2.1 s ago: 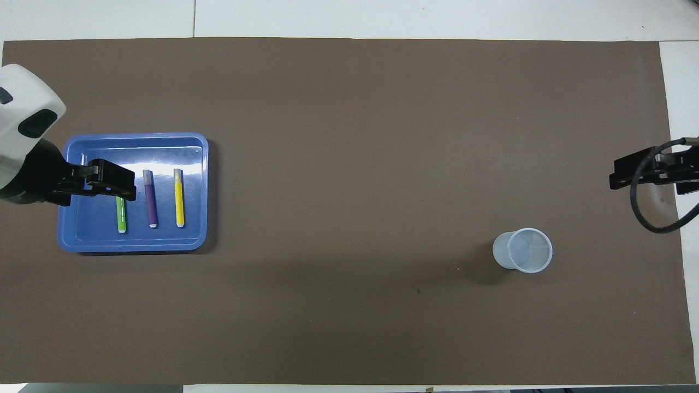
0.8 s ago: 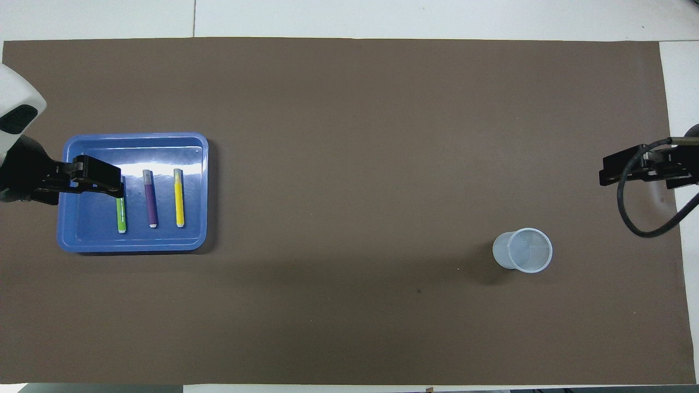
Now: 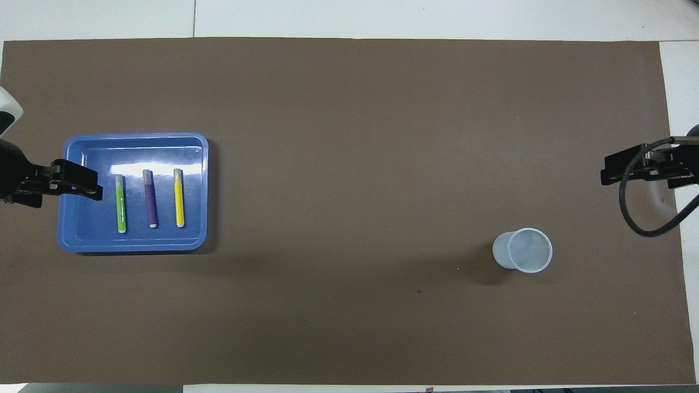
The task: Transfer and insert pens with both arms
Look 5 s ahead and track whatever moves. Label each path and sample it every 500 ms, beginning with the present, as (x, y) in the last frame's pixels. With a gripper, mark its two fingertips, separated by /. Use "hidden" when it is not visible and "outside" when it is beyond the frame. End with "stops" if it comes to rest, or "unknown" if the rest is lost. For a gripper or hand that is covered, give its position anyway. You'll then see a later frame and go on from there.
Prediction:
green pen: (121, 204) (121, 204) (121, 204) (121, 204) (120, 204) (119, 204) (119, 203) (109, 193) (148, 187) (225, 191) (287, 198)
robot's left gripper: (96, 193)/(38, 200) (103, 184)/(57, 189) (118, 178)/(78, 180) (127, 187)/(90, 189) (132, 193)/(102, 194) (124, 192)/(115, 193) (123, 192)/(117, 193) (104, 180)/(96, 181) (126, 164)/(119, 170) (218, 175)/(213, 185) (301, 184)/(299, 194)
robot's right gripper: (670, 180)/(607, 177) (671, 180)/(607, 177) (671, 180)/(607, 177) (670, 182)/(607, 178) (669, 177)/(605, 173) (662, 169)/(599, 165) (663, 169)/(600, 165) (666, 170)/(603, 165) (680, 176)/(616, 170) (688, 178)/(624, 170) (660, 187)/(603, 178)

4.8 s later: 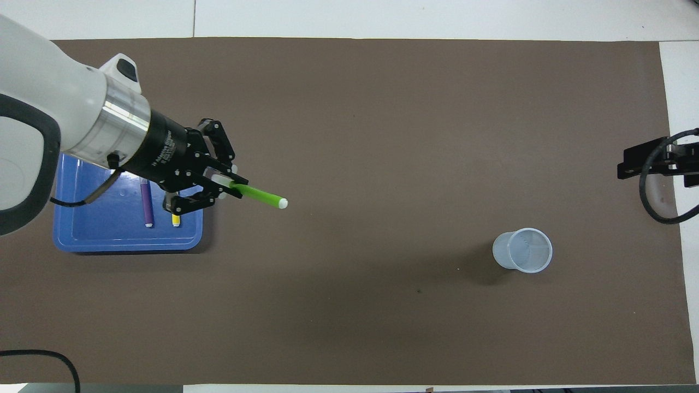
green pen: (251, 192) (348, 209) (392, 222) (403, 231) (411, 237) stops
robot's left gripper: (283, 183)/(280, 194) (345, 200)/(344, 211) (387, 218)/(387, 228) (402, 227)/(402, 238) stops
robot's right gripper: (685, 180)/(622, 172) (613, 207)/(570, 191) (505, 207)/(464, 178) (470, 218)/(426, 194) (461, 235)/(414, 216) (459, 245)/(416, 229) (436, 244)/(427, 241) (437, 244)/(437, 244) (452, 243)/(429, 236) (460, 233)/(426, 221) (447, 234)/(426, 227)

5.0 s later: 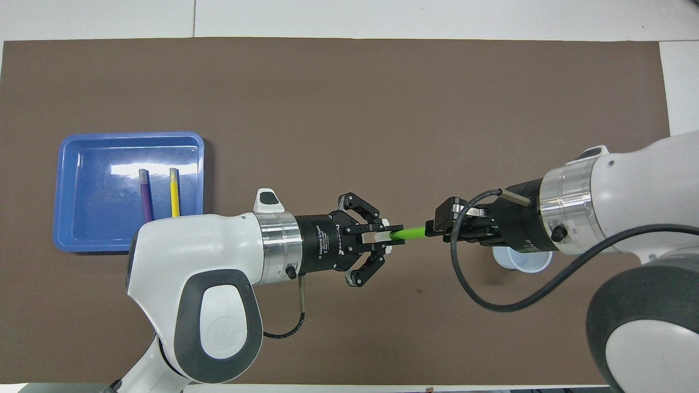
green pen: (410, 234) (417, 234) (493, 233) (544, 234) (545, 244) (534, 245) (526, 239) (526, 239) hidden hidden hidden
robot's left gripper: (400, 227)/(402, 237) (401, 227)/(402, 238) (403, 206)/(411, 254) (392, 197)/(403, 254) (347, 166)/(358, 220) (320, 170)/(316, 221) (280, 172)/(267, 220) (216, 179)/(187, 212) (152, 178)/(111, 190) (149, 169)/(113, 176) (155, 184)/(127, 189)
robot's right gripper: (446, 234)/(427, 228) (438, 232)/(429, 229) (511, 232)/(502, 232) (571, 223)/(561, 226) (570, 242)/(560, 244) (585, 242)/(549, 250) (551, 233)/(505, 239) (489, 239)/(452, 218) (420, 238)/(384, 212) (384, 236)/(351, 206) (376, 239)/(342, 211)

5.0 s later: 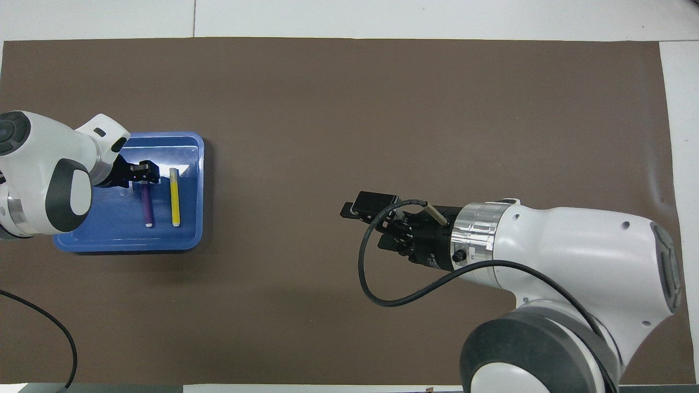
purple pen: (146, 199) (146, 198) (144, 194) (144, 182) (166, 180) (257, 211) (280, 220) (288, 224) (286, 222) (283, 219) (288, 218)
robot's left gripper: (155, 184)/(128, 189) (146, 187)/(136, 189) (144, 183)/(137, 184) (145, 164)/(139, 168) (191, 172)/(186, 180) (257, 203)/(253, 212) (286, 213)/(283, 222) (287, 215)/(284, 224) (285, 214)/(281, 223) (281, 211)/(278, 219) (283, 204)/(276, 225)
robot's right gripper: (377, 239)/(343, 211) (352, 244)/(317, 216) (352, 243)/(317, 215) (352, 243)/(317, 215) (341, 244)/(306, 216) (332, 249)/(298, 219) (323, 247)/(289, 219) (308, 240)/(283, 221) (307, 228)/(289, 214) (303, 224)/(296, 219) (303, 223)/(296, 218)

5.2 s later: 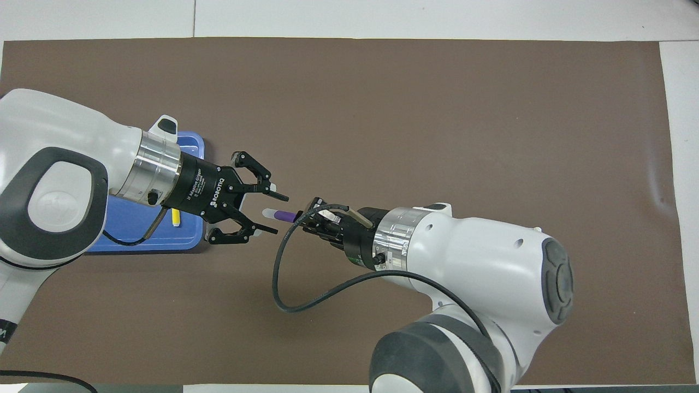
purple pen: (295, 218) (384, 219) (532, 216) (531, 221) (529, 224) (534, 221) (538, 231) (531, 239) (523, 246) stops
yellow pen: (175, 198) (175, 198) (175, 198) (175, 198) (175, 198) (175, 198) (175, 198) (175, 198) (163, 194) (182, 188) (214, 181)
robot's left gripper: (282, 190)/(268, 231) (250, 170)/(231, 219) (200, 175)/(169, 209) (163, 180)/(123, 189) (168, 182)/(132, 183) (177, 180)/(147, 181) (185, 180)/(159, 180) (176, 180)/(169, 181) (167, 177)/(160, 177) (149, 171)/(142, 174) (195, 165)/(189, 173)
robot's right gripper: (334, 223)/(326, 219) (483, 219)/(475, 222) (549, 208)/(542, 213) (540, 214)/(533, 219) (539, 215)/(532, 220) (549, 218)/(542, 223) (553, 230)/(546, 234) (546, 229)/(534, 236) (568, 221)/(531, 241) (603, 215)/(564, 239) (566, 217)/(533, 222)

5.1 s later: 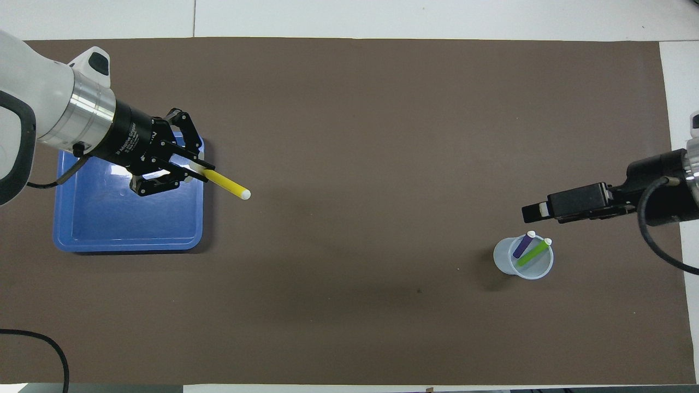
yellow pen: (220, 180) (285, 179) (309, 194) (326, 209) (327, 205) stops
robot's left gripper: (206, 166)/(201, 175) (266, 169)/(265, 179) (296, 196)/(296, 206) (317, 206)/(318, 216) (316, 204)/(317, 214) stops
robot's right gripper: (557, 216)/(525, 216) (471, 222)/(435, 204) (418, 226)/(379, 203) (380, 222)/(340, 205) (371, 210)/(346, 199) (362, 207)/(342, 199) (360, 205)/(342, 198) (360, 192)/(343, 184) (359, 191)/(343, 184) stops

